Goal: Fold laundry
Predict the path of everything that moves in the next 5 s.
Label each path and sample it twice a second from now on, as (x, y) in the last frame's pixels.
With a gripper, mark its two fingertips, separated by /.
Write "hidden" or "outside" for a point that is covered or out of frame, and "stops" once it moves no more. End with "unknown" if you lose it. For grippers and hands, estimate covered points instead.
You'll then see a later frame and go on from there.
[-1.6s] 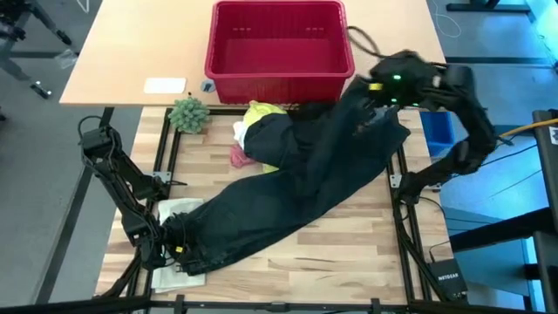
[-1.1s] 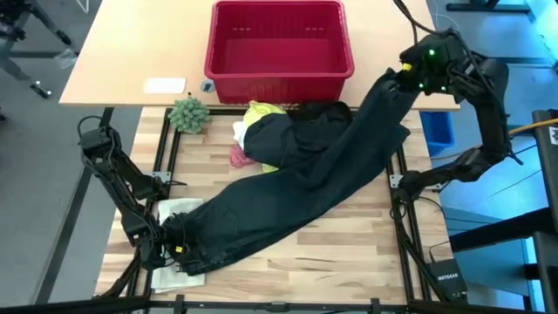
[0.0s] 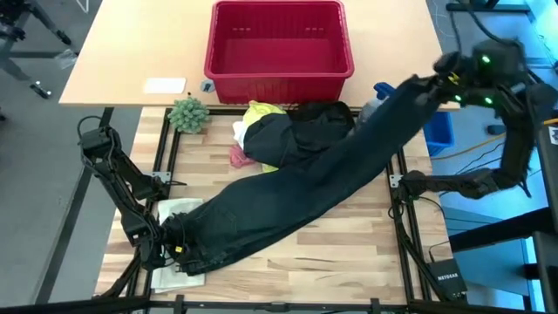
robot's left gripper: (194, 240)/(194, 240) (194, 240)/(194, 240) (194, 241)/(194, 241) (194, 241)/(194, 241) (195, 241)/(195, 241) (190, 226)/(191, 227) (203, 215)/(206, 219) (212, 215)/(214, 218) (204, 260)/(204, 264) (192, 261)/(189, 273) (199, 266)/(197, 279)
robot's right gripper: (409, 82)/(409, 82) (411, 116)/(411, 116) (414, 108)/(414, 108) (416, 108)/(424, 108) (390, 113)/(401, 110) (384, 129)/(391, 124) (359, 121)/(362, 113) (311, 162)/(309, 151) (275, 189)/(276, 178) (268, 199)/(272, 187) (268, 194)/(272, 183)

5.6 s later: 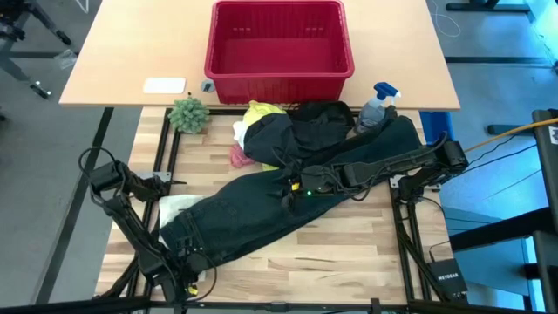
dark blue jeans: (294, 193) (293, 192) (293, 191) (293, 190) (291, 191) (290, 198) (288, 210) stops
robot's left gripper: (198, 262)/(199, 270) (199, 263)/(200, 265) (193, 250)/(194, 252) (192, 231)/(193, 233) (190, 232)/(190, 235) (184, 261)/(184, 263) (176, 257)/(176, 260) (176, 256)/(176, 259) (179, 254)/(179, 256) (176, 254)/(176, 256) (171, 256)/(171, 258)
robot's right gripper: (268, 192)/(273, 182) (268, 191)/(273, 180) (268, 192)/(273, 181) (265, 191)/(270, 181) (276, 193)/(282, 183) (296, 194)/(301, 189) (297, 217)/(298, 215) (289, 211)/(289, 211) (287, 220)/(287, 220) (278, 208)/(278, 208) (284, 212)/(284, 212)

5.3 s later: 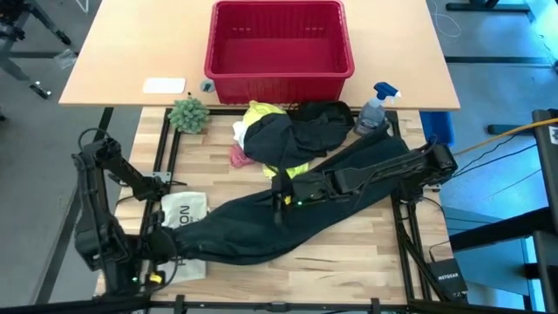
dark blue jeans: (289, 210) (293, 209) (296, 205) (297, 204) (296, 204) (299, 208) stops
robot's left gripper: (182, 246)/(182, 248) (203, 230)/(204, 232) (222, 211)/(222, 213) (230, 208)/(230, 210) (215, 199)/(216, 211) (194, 201)/(192, 217) (186, 196)/(182, 211) (201, 214)/(194, 229) (206, 227)/(199, 242) (212, 223)/(207, 237) (217, 216)/(216, 220)
robot's right gripper: (255, 205)/(256, 203) (237, 213)/(237, 199) (229, 219)/(229, 205) (230, 209)/(230, 207) (230, 209)/(230, 207) (233, 226)/(233, 224) (236, 236)/(235, 235) (235, 236)/(235, 235) (235, 232)/(234, 231) stops

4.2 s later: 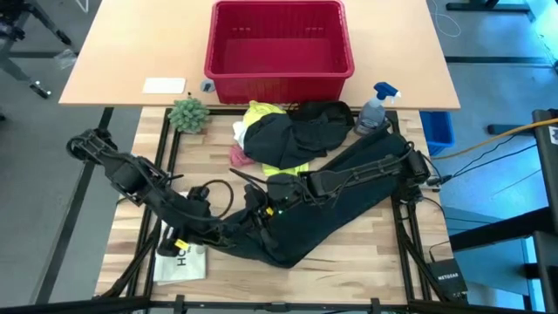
dark blue jeans: (300, 209) (300, 209) (300, 208) (296, 210) (286, 216) (282, 225) (285, 230) (284, 232) (285, 230) (286, 222) (277, 223)
robot's left gripper: (209, 229)/(202, 243) (215, 214)/(212, 229) (216, 216)/(216, 217) (198, 225)/(198, 226) (171, 247)/(171, 247) (169, 252)/(169, 252) (179, 242)/(179, 242) (177, 246)/(177, 246) (200, 238)/(200, 238) (224, 220)/(224, 221) (232, 219)/(232, 220)
robot's right gripper: (234, 231)/(234, 229) (232, 233)/(231, 232) (231, 228)/(230, 223) (241, 218)/(238, 206) (280, 198)/(283, 188) (275, 190)/(280, 182) (288, 169)/(296, 162) (341, 190)/(348, 185) (303, 211)/(308, 207) (298, 220)/(304, 216) (256, 223)/(261, 219)

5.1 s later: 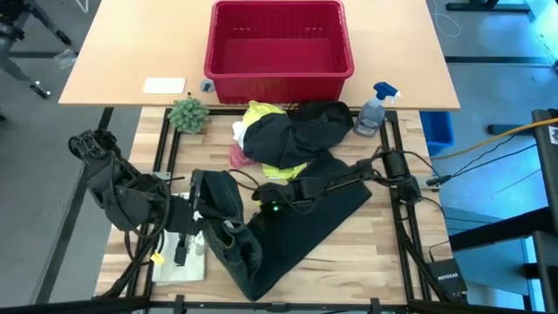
dark blue jeans: (276, 223) (275, 226) (274, 227) (273, 227) (273, 229) (276, 226) (288, 221) stops
robot's left gripper: (232, 218)/(232, 219) (231, 222)/(231, 222) (230, 222)/(230, 223) (230, 223)/(230, 223) (237, 218)/(237, 218) (260, 206)/(259, 206) (302, 174)/(302, 174) (321, 166)/(321, 166) (326, 160)/(326, 164) (326, 154)/(327, 164) (287, 177)/(287, 183)
robot's right gripper: (249, 225)/(254, 221) (281, 197)/(287, 189) (316, 191)/(323, 186) (295, 186)/(302, 184) (301, 181)/(309, 177) (318, 171)/(326, 167) (346, 163)/(355, 159) (361, 156)/(370, 152) (365, 156)/(373, 152) (365, 156)/(374, 152) (357, 162)/(364, 156)

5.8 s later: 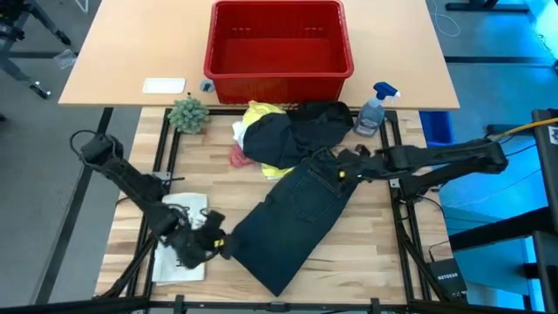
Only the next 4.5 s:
robot's left gripper: (244, 243)/(248, 245) (268, 253)/(269, 253) (246, 234)/(246, 234) (233, 201)/(233, 201) (215, 239)/(220, 240) (213, 243)/(221, 245) (220, 242)/(226, 243) (211, 252)/(218, 253) (221, 239)/(228, 239) (225, 246)/(230, 245)
robot's right gripper: (333, 178)/(338, 169) (319, 174)/(323, 166) (339, 189)/(339, 188) (336, 202)/(336, 201) (334, 189)/(340, 181) (337, 191)/(344, 181) stops

